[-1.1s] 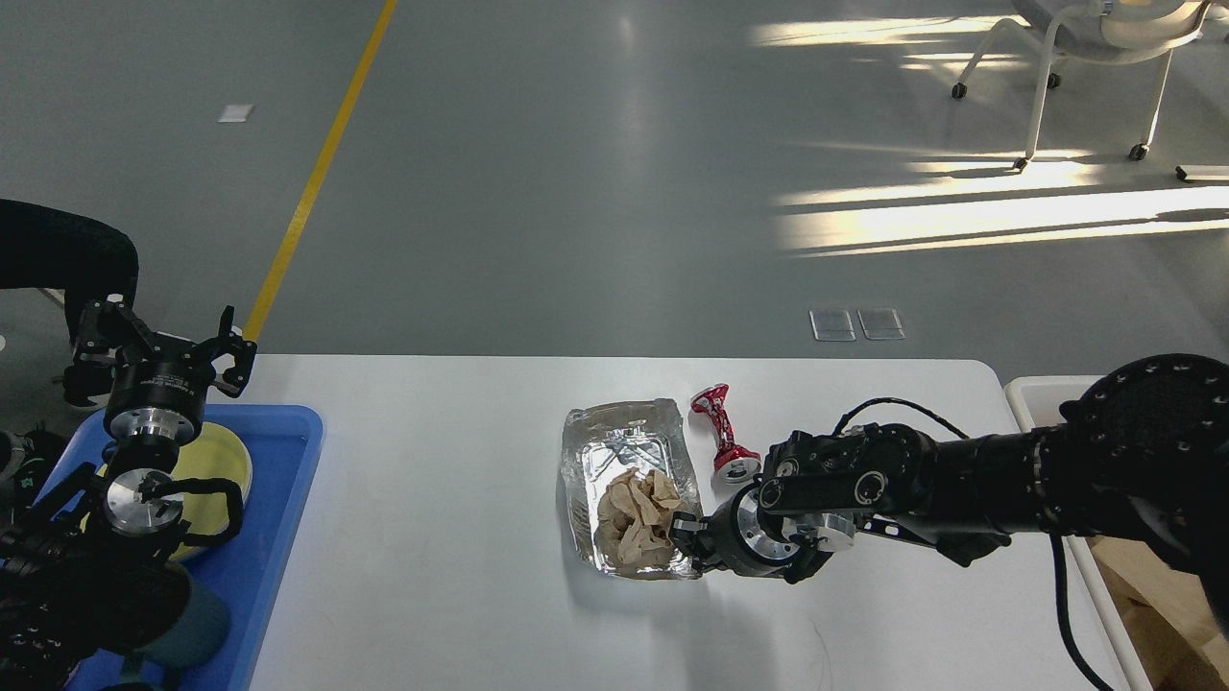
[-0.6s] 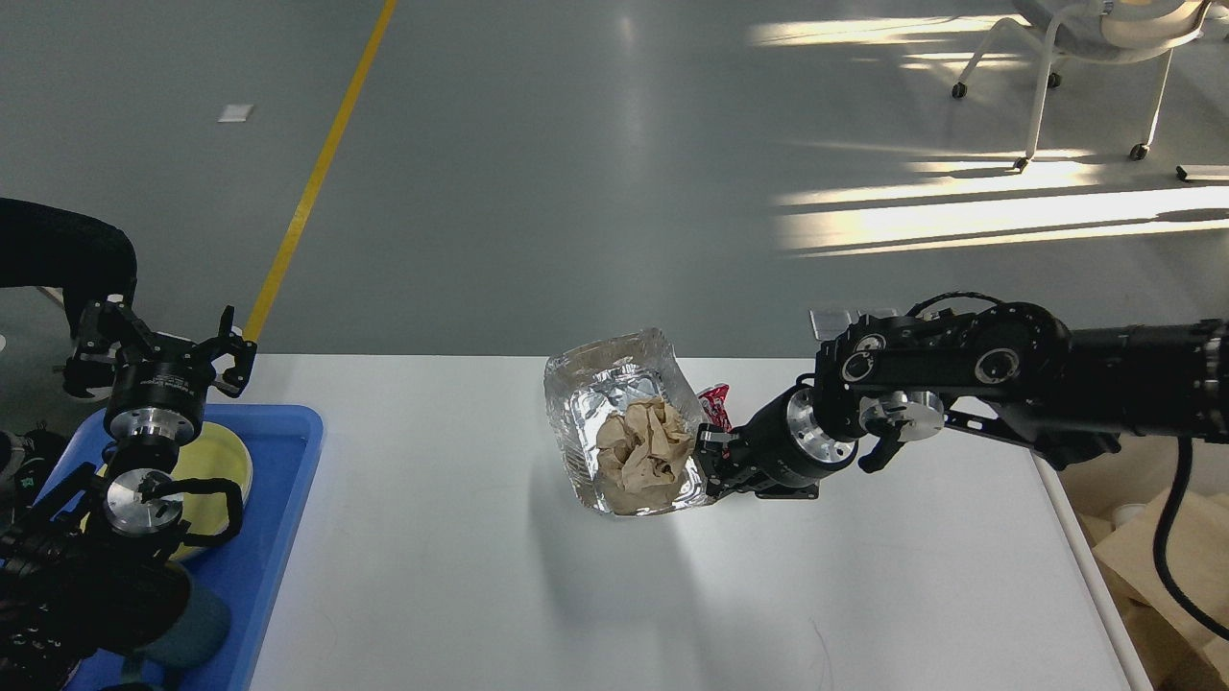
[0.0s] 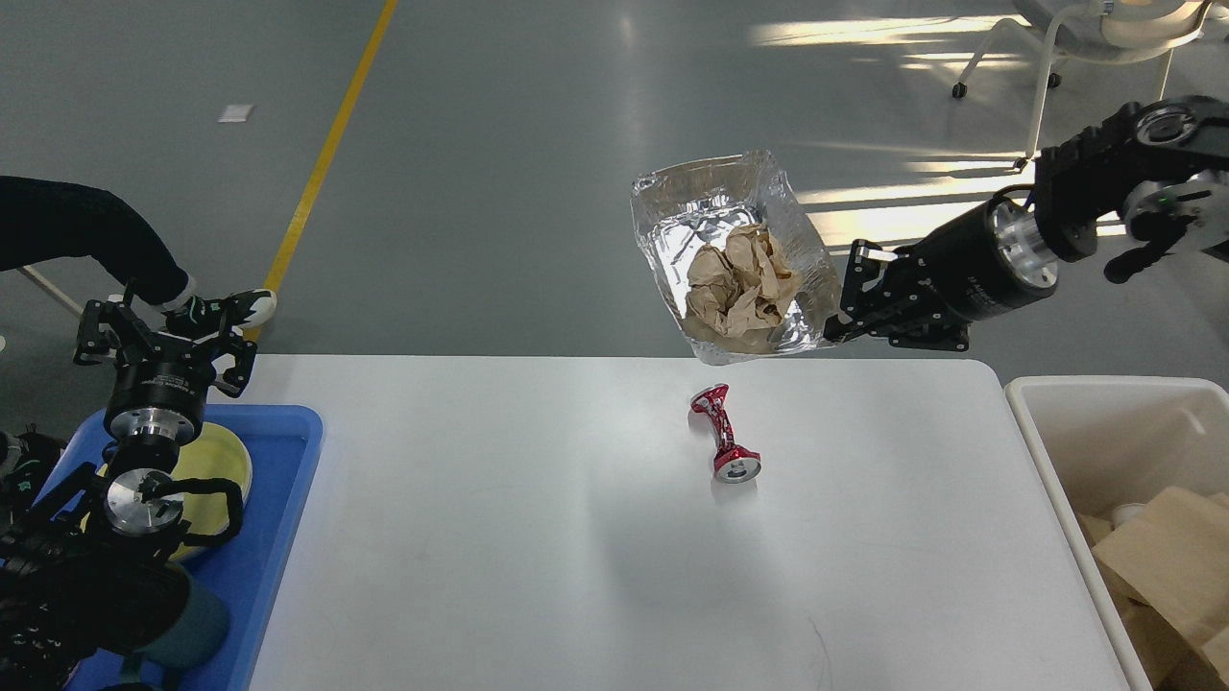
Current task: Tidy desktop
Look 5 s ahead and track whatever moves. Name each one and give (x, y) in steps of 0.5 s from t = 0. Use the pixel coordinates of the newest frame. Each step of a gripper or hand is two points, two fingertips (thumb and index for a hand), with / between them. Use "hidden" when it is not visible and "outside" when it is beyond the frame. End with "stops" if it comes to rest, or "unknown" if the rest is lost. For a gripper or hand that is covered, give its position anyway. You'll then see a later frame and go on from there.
aluminium foil tray: (735, 257) (1004, 332) hidden hidden hidden hidden hidden hidden hidden hidden hidden
crumpled brown paper: (741, 284) (983, 355) hidden hidden hidden hidden hidden hidden hidden hidden hidden
robot's right gripper: (833, 324)/(833, 324) (1092, 379)/(1092, 379) outside (1149, 433)/(1223, 498) (909, 277)/(991, 301) (769, 333)/(847, 327) (720, 410)/(792, 404) (717, 440)/(785, 442) (720, 446)/(787, 449) (715, 449)/(775, 457) (733, 451)/(756, 454)

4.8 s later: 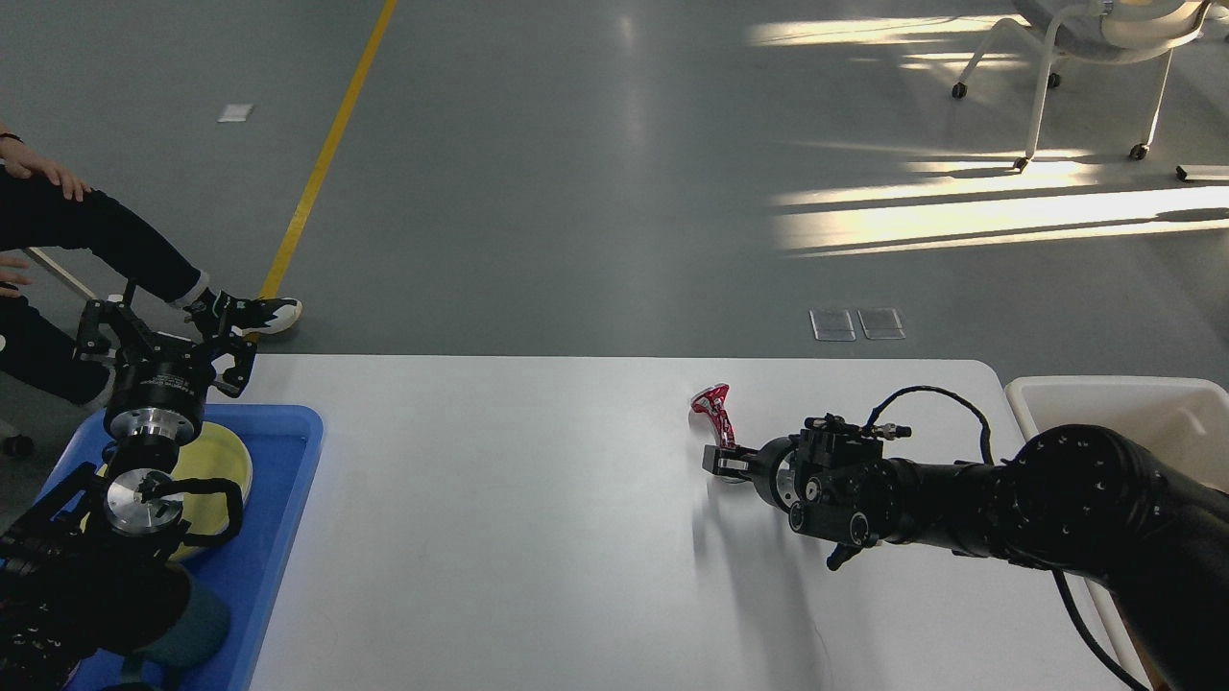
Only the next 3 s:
crushed red can: (726, 434) (725, 416) (762, 330) (898, 242) (1098, 389) (1095, 536) hidden
hand on the left: (21, 263)/(31, 280) (44, 264)/(68, 284) (86, 279)/(102, 299) (121, 290)/(120, 309) (151, 297)/(147, 314) (149, 289)/(142, 306) (132, 278)/(127, 299)
hand on the right: (25, 175)/(59, 186) (93, 217)/(124, 226) (123, 239)/(155, 248) (118, 276)/(151, 290) (148, 284)/(171, 302) (151, 287)/(171, 306) (146, 288)/(163, 309)
robot's right gripper: (728, 448)/(760, 452) (731, 445)/(755, 448) (779, 339)/(804, 343) (930, 247)/(957, 258) (1190, 388)/outside (1180, 391)/outside (1085, 148)/(1039, 223)

